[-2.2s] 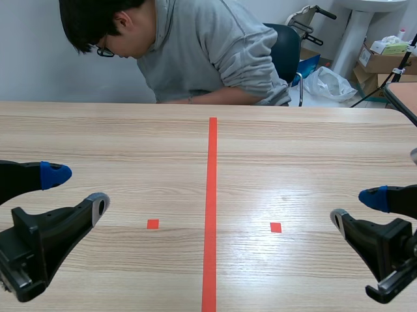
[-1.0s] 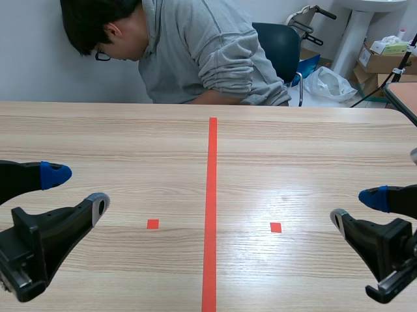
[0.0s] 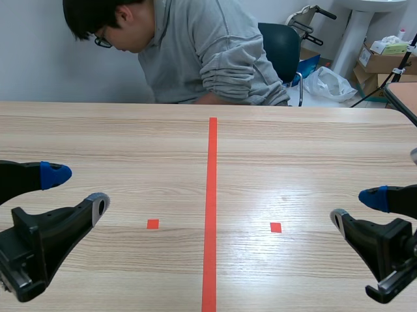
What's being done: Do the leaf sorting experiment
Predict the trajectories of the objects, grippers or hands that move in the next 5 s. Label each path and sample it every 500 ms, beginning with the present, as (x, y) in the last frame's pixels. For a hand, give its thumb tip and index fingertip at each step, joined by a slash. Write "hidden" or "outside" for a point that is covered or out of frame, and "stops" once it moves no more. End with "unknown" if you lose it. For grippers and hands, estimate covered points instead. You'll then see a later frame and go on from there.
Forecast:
green leaf card on yellow block: hidden hidden hidden (152, 51) (206, 132) (211, 169) stops
hand on the left: outside outside outside (166, 81)/(150, 89) (217, 176)/(202, 181) (222, 180)/(194, 186) (219, 130)/(189, 136) (207, 104)/(200, 108) (198, 104)/(190, 109) (201, 105)/(194, 110) (202, 105)/(195, 110)
hand on the right: outside outside outside outside outside outside outside outside (206, 64)/(205, 69) (259, 1)/(255, 6) outside

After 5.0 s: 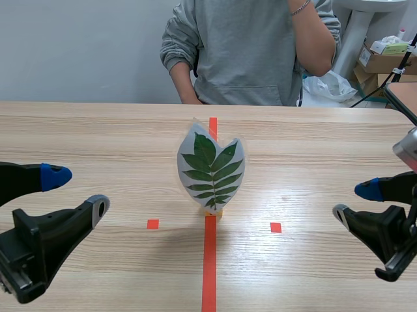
green leaf card on yellow block: (211, 169) (211, 169) (205, 171) (199, 172) stops
hand on the left: (202, 105)/(195, 110) (202, 105)/(195, 110) (201, 105)/(194, 110) (201, 105)/(194, 110) (201, 105)/(194, 110) (201, 105)/(194, 110) (201, 105)/(194, 110) (202, 111)/(185, 127) (205, 119)/(173, 148) (203, 108)/(175, 137) (202, 91)/(193, 104)
hand on the right: outside outside outside (268, 83)/(255, 94) (271, 88)/(260, 99) (276, 97)/(269, 106) (281, 106)/(277, 114) (281, 107)/(278, 115) (281, 107)/(278, 115) (284, 108)/(281, 116) (287, 109)/(285, 116)
robot's right gripper: (349, 198) (320, 174) (268, 151) (243, 169) (248, 185) (264, 225) (326, 218) (336, 214) (336, 214) (281, 191) (248, 178)

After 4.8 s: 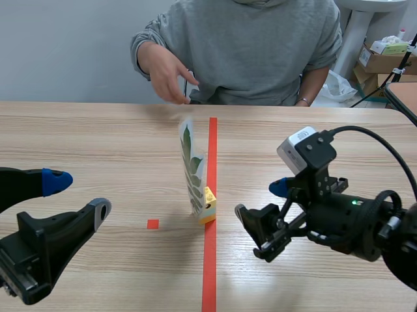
green leaf card on yellow block: (197, 173) (197, 173) (197, 173) (197, 173) (196, 173) (195, 174) (209, 172) stops
hand on the left: (198, 83)/(188, 102) (208, 103)/(199, 108) (203, 104)/(196, 109) (201, 104)/(194, 109) (198, 134)/(194, 143) (194, 183)/(194, 200) (199, 186)/(218, 201) (182, 140)/(169, 211) (220, 96)/(211, 105) (209, 103)/(202, 108) (218, 98)/(219, 103)
hand on the right: (289, 109)/(286, 116) (285, 109)/(283, 116) (286, 109)/(283, 116) (286, 109)/(283, 116) (286, 109)/(283, 116) (286, 109)/(283, 116) (286, 109)/(283, 116) (286, 109)/(283, 116) (277, 107)/(274, 114) outside (272, 107)/(268, 115)
robot's right gripper: (259, 195) (231, 185) (227, 188) (256, 208) (301, 218) (347, 200) (347, 200) (344, 190) (316, 186) (271, 172) (224, 172)

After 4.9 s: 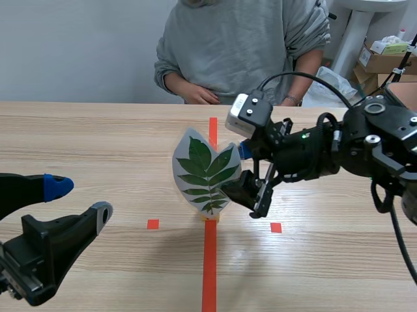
green leaf card on yellow block: (207, 173) (208, 170) (214, 162) (276, 138) (324, 139) (373, 141) (395, 142) stops
hand on the left: (218, 98)/(219, 103) outside outside outside outside outside outside outside outside outside (156, 92)/(142, 98)
robot's left gripper: (93, 193) (93, 193) (93, 193) (93, 193) (93, 193) (93, 193) (93, 193) (93, 193) (93, 196) (93, 196) (95, 185)
robot's right gripper: (234, 170) (219, 171) (219, 171) (276, 147) (388, 128) (398, 142) (407, 146) (408, 153) outside (390, 173) (367, 181)

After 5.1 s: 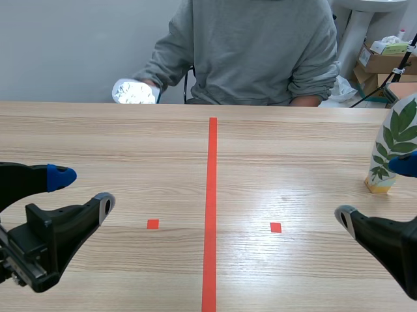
white card with gray lobed leaf: (136, 94) (188, 115) (210, 187) stops
hand on the left: (156, 92)/(142, 98) (199, 122)/(178, 135) (219, 189)/(189, 200) (240, 97)/(223, 90) outside outside outside outside outside outside outside
robot's right gripper: (367, 186) (367, 190) (367, 191) (367, 191) (367, 191) (368, 198) (368, 198) (369, 194) (357, 195) (294, 183) (244, 171)

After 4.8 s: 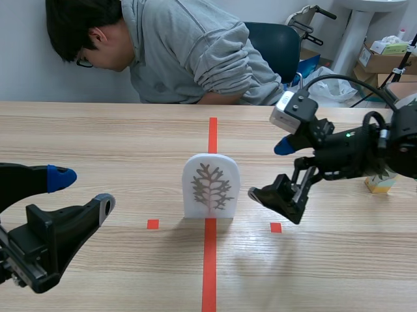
white card with gray lobed leaf: (210, 187) (210, 187) (210, 187) (211, 186) (218, 177) (246, 163) (326, 172) (388, 181) stops
robot's right gripper: (270, 170) (218, 183) (218, 183) (210, 181) (212, 179) (243, 161) (346, 161) (395, 165) (396, 165) (393, 164) (366, 188)

